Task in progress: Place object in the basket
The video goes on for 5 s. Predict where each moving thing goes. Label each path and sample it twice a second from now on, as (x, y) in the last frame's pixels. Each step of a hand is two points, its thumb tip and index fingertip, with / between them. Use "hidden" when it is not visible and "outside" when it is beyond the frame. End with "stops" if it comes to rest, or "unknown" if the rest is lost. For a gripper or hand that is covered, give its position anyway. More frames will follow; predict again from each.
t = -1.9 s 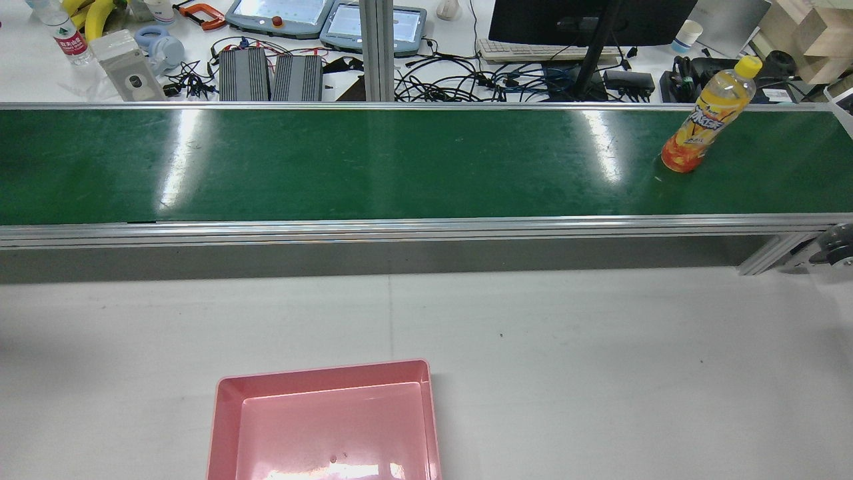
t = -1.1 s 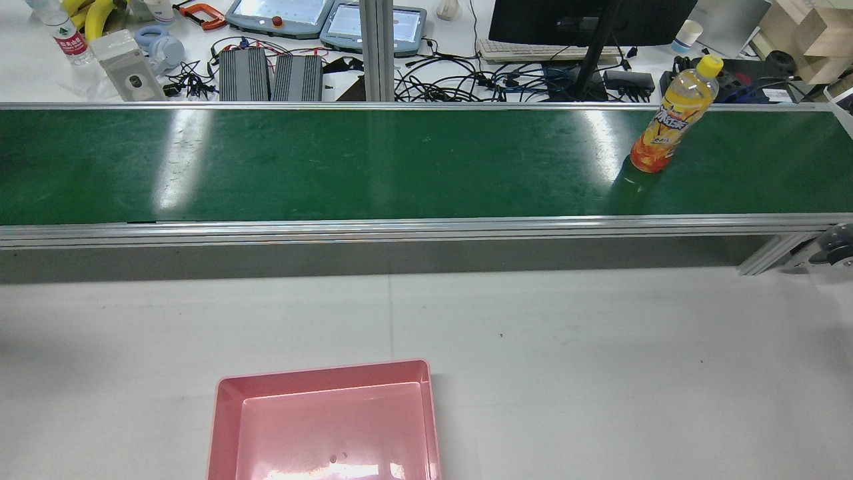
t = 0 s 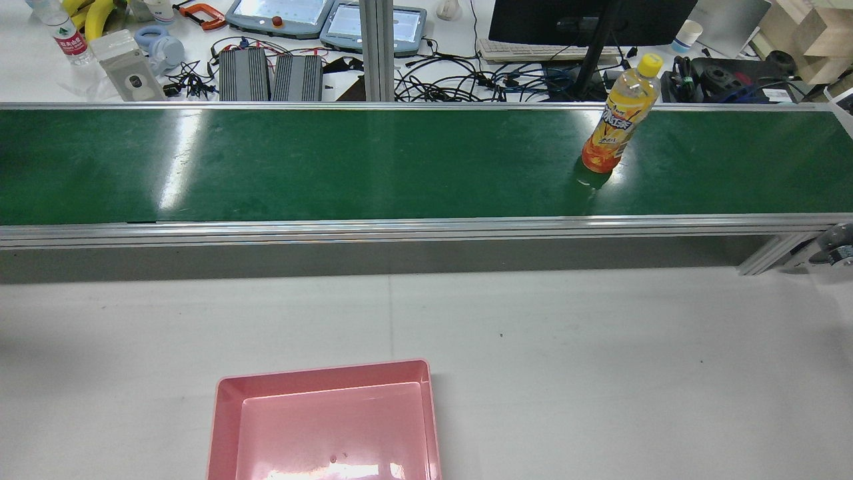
orange drink bottle with yellow cap: (621, 116) (588, 116) (563, 115) (539, 115) (504, 115) (472, 115) (454, 115) (427, 114) (391, 114) (358, 113) (328, 113)
black and white robot hand: outside outside outside outside outside outside outside outside outside (55, 71)/(93, 0) (75, 84)/(111, 0)

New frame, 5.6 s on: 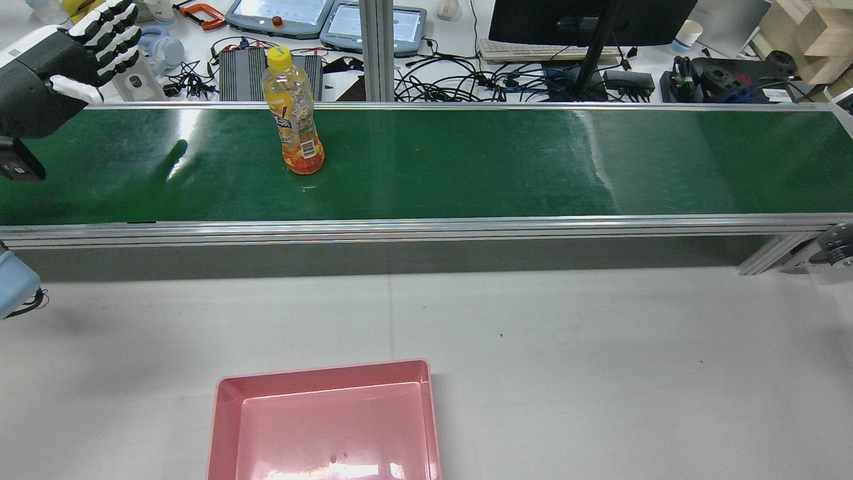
orange drink bottle with yellow cap: (293, 112) (260, 112) (226, 112) (199, 112) (167, 111) (140, 114) (146, 107) (217, 155) (284, 245) (326, 311) (351, 344)
black and white robot hand: (100, 99)/(132, 0) (114, 108)/(143, 8) (128, 118)/(154, 16) (139, 127)/(167, 25) (147, 125)/(176, 33) (156, 107)/(171, 62) (176, 87)/(185, 65) (249, 138)/(261, 119) (319, 235)/(334, 211) (351, 319)/(387, 265) (353, 379)/(425, 271)

